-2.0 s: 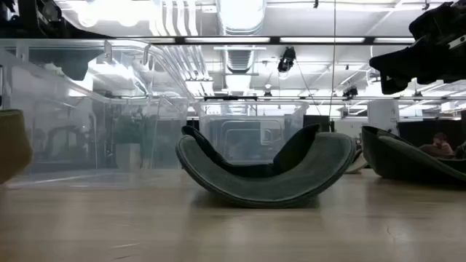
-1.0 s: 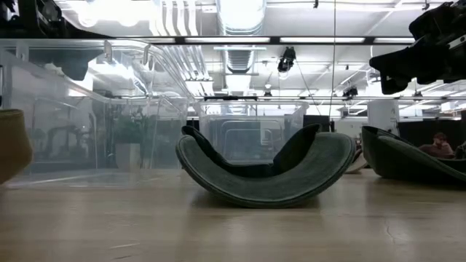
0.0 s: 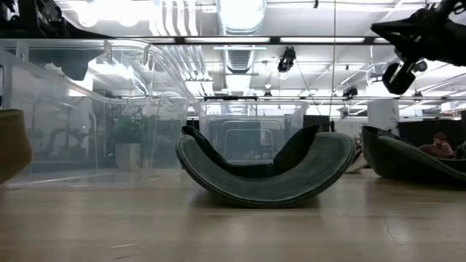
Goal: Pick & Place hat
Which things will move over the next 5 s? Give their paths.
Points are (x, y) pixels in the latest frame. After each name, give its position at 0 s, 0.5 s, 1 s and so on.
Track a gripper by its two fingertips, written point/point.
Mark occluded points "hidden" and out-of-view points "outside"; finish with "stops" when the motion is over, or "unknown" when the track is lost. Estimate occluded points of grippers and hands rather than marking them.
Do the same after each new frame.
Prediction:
tan baseball cap: (332, 155) (332, 155) (332, 155) (332, 155) (332, 155) (332, 155) (332, 155) (333, 150) (337, 137) (330, 103) (319, 59)
robot's right gripper: (369, 30)/(369, 30) (353, 62)/(353, 63) (348, 66)/(357, 80) (362, 109)/(382, 120) (371, 137)/(391, 149) (365, 146)/(382, 158) (360, 152)/(376, 163) (363, 163)/(364, 164) (372, 134)/(372, 134) (362, 86)/(362, 86) (348, 44)/(348, 44)

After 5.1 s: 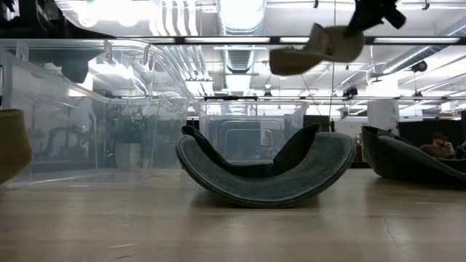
tan baseball cap: (317, 50) (280, 46) (246, 69) (247, 93) (248, 110) (249, 135) (250, 147) stops
robot's left gripper: (113, 39)/(112, 38) (110, 29)/(110, 28) stops
robot's right gripper: (343, 37)/(343, 37) (305, 34)/(305, 34) (266, 55)/(266, 55) (260, 73)/(260, 73) (259, 87)/(259, 87) (259, 97)/(260, 98) (257, 79)/(262, 84) (251, 48)/(257, 60) (251, 10)/(257, 28) outside/(258, 12) outside

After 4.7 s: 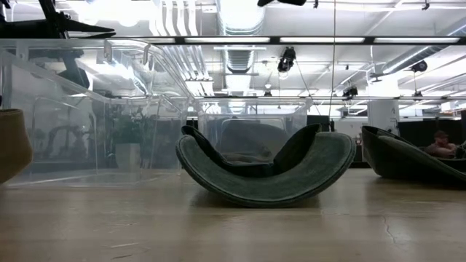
dark green baseball cap: (266, 170) (266, 170) (266, 170) (266, 170) (266, 170) (266, 170) (265, 164) (265, 126) (264, 58) (242, 12) (203, 1)
robot's left gripper: (111, 32)/(111, 31) (110, 30)/(110, 29) (109, 28)/(109, 27) (96, 3)/(95, 2) outside outside outside outside outside outside outside
robot's right gripper: outside/(260, 4) outside (304, 19)/(314, 35) (308, 31)/(335, 50) (314, 98)/(353, 118) (298, 132)/(334, 154) (315, 154)/(318, 155) (319, 98)/(319, 98) (315, 27)/(315, 27) outside outside

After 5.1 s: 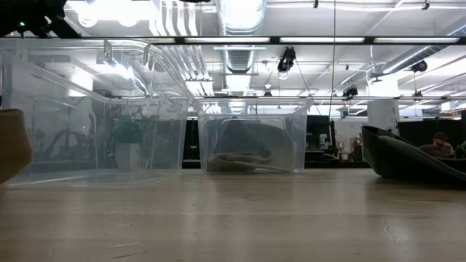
dark green baseball cap: (195, 0) (166, 3) (115, 44) (121, 51) (113, 80) (107, 127) (106, 137) stops
robot's right gripper: outside outside (148, 30)/(148, 30) (155, 35)/(156, 35) (145, 29)/(164, 45) (146, 5)/(174, 32) outside/(171, 19) (209, 12)/(238, 30) outside/(302, 8) outside outside

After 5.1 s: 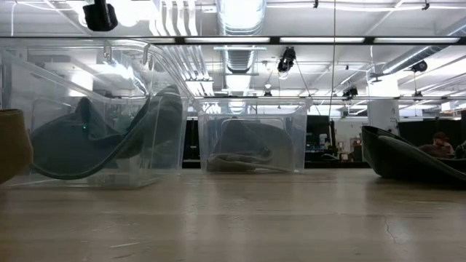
dark green baseball cap: (425, 159) (425, 159) (425, 159) (425, 159) (425, 159) (425, 159) (425, 159) (425, 159) (424, 159) (417, 160) (396, 152)
robot's left gripper: outside outside outside outside (280, 12)/outside outside outside outside outside stops

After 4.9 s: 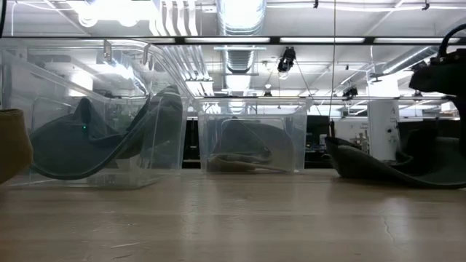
dark green baseball cap: (404, 163) (363, 109) (321, 54) (280, 0) hidden hidden hidden hidden hidden (123, 53) (115, 68)
robot's left gripper: outside outside outside outside outside outside outside outside outside (74, 13)/(75, 12) (76, 39)/(79, 38)
robot's right gripper: outside (449, 105)/(449, 106) (377, 16)/(377, 16) outside outside outside outside outside outside outside outside

